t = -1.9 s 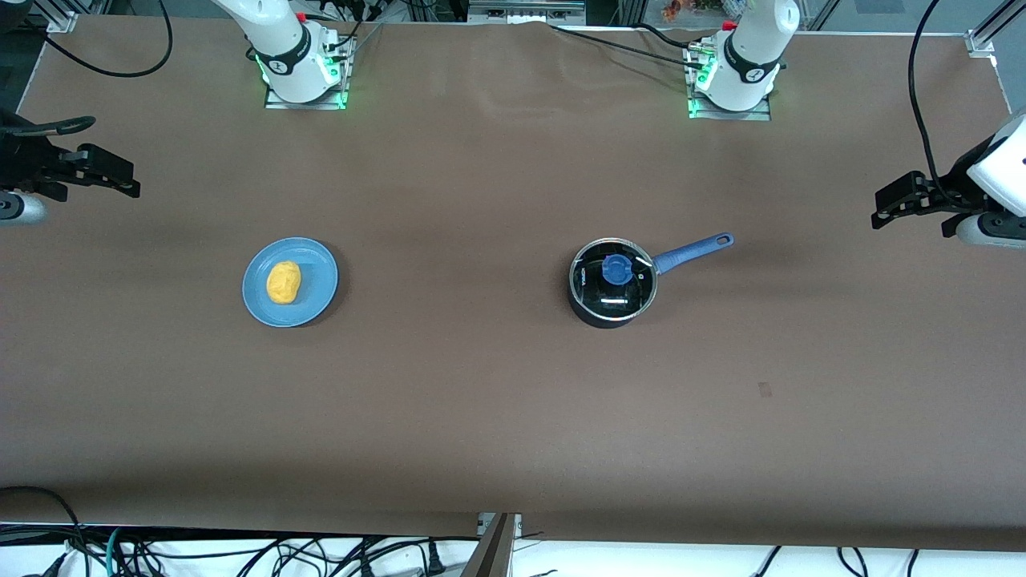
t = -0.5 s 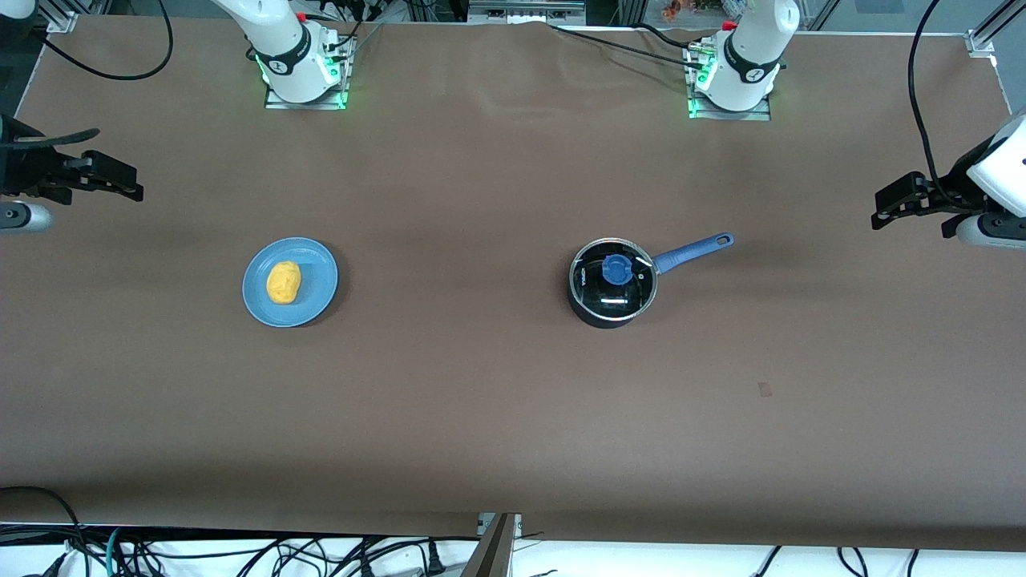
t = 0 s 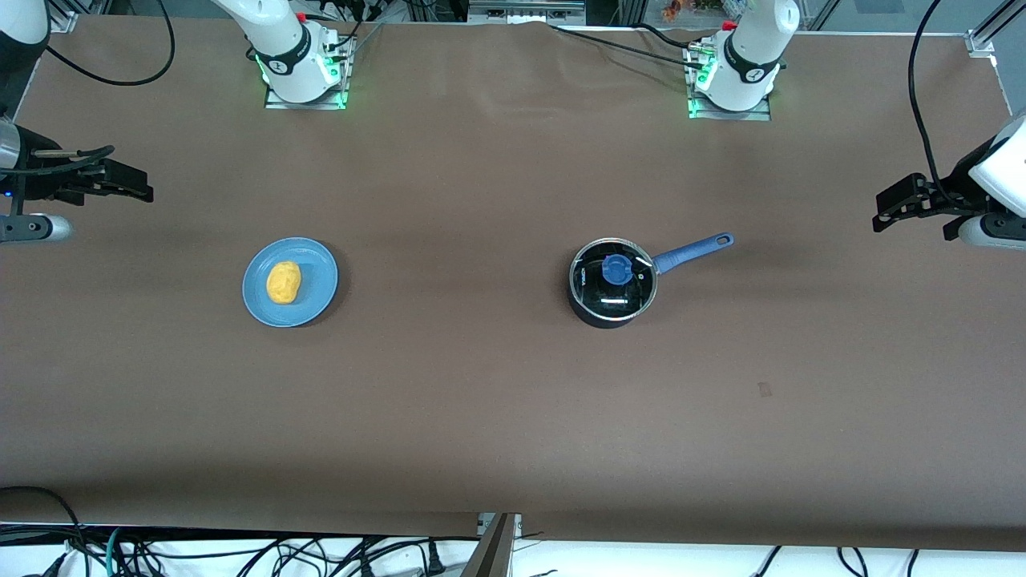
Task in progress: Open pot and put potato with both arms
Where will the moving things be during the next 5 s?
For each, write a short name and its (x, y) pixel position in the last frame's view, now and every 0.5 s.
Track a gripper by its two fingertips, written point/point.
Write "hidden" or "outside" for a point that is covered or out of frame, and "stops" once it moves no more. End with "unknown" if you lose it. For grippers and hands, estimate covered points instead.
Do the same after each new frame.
robot's left gripper: (877, 226)/(942, 232) (877, 226)/(942, 233) (877, 226)/(942, 233) (877, 226)/(942, 233) (877, 226)/(942, 233) (877, 226)/(942, 233) (876, 227)/(941, 234) (824, 243)/(883, 254) (764, 244)/(818, 254) (676, 243)/(726, 244) (600, 257)/(645, 251)
robot's right gripper: (86, 199)/(149, 196) (89, 203)/(151, 201) (131, 251)/(187, 250) (184, 268)/(235, 276) (219, 267)/(264, 279) (236, 273)/(277, 286) (248, 278)/(287, 291) (261, 279)/(300, 290) (264, 277)/(300, 289) (271, 280)/(296, 287) (272, 280)/(296, 287)

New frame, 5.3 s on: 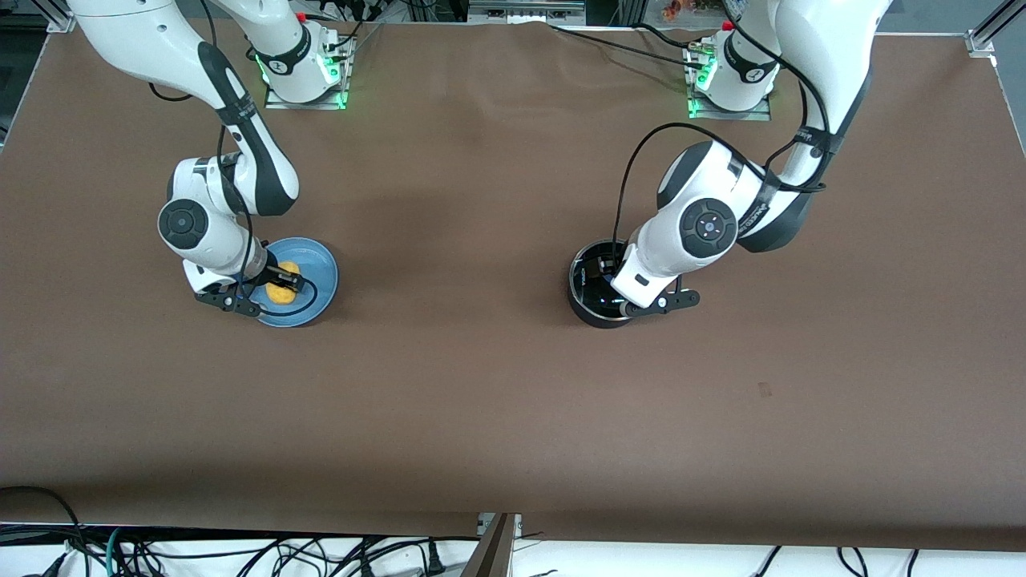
yellow potato: (284, 282) (283, 284) (282, 286) (283, 292) (298, 296) (368, 293) (481, 275) (570, 260) (600, 257) (609, 265) (620, 272)
glass lid with blue knob: (612, 277) (612, 277) (611, 277) (618, 276) (651, 271) (732, 274) (819, 294) (825, 314) stops
robot's left gripper: (597, 270)/(641, 262) (589, 272)/(632, 265) (597, 272)/(626, 268) (601, 269)/(630, 267) (631, 260)/(663, 257) (727, 264)/(759, 267) (830, 283)/(863, 292) (824, 301)/(852, 312) (818, 305)/(845, 316) (831, 309)/(874, 324) (837, 300)/(886, 322)
robot's right gripper: (272, 280)/(296, 288) (272, 282)/(296, 289) (271, 284)/(295, 292) (269, 291)/(294, 298) (276, 295)/(305, 300) (345, 293)/(375, 296) (477, 266)/(507, 268) (559, 255)/(587, 257) (590, 249)/(618, 251) (599, 263)/(625, 264) (599, 262)/(630, 263)

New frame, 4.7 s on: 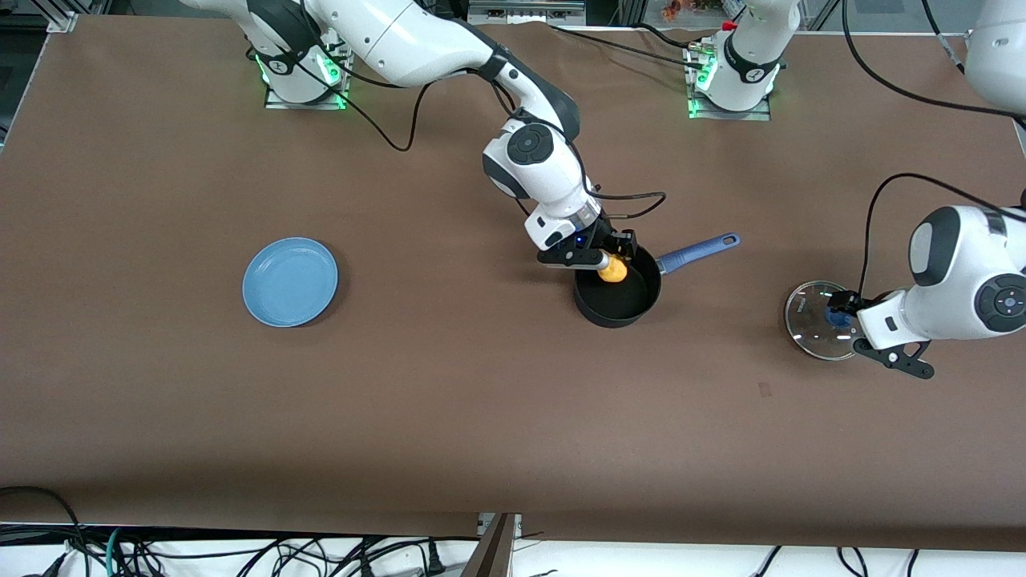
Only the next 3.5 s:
yellow potato: (612, 266) (626, 278) (636, 287) stops
robot's left gripper: (836, 308)/(881, 326) (835, 299)/(886, 322) (849, 254)/(911, 282) (831, 212)/(896, 236) (816, 203)/(880, 216) (818, 206)/(882, 216) (835, 210)/(901, 218) (854, 213)/(923, 220)
robot's right gripper: (602, 263)/(628, 264) (589, 261)/(630, 263) (533, 260)/(582, 262) (408, 281)/(463, 279) (236, 285)/(297, 283) (119, 225)/(184, 218) (78, 181)/(147, 177) (84, 181)/(150, 179)

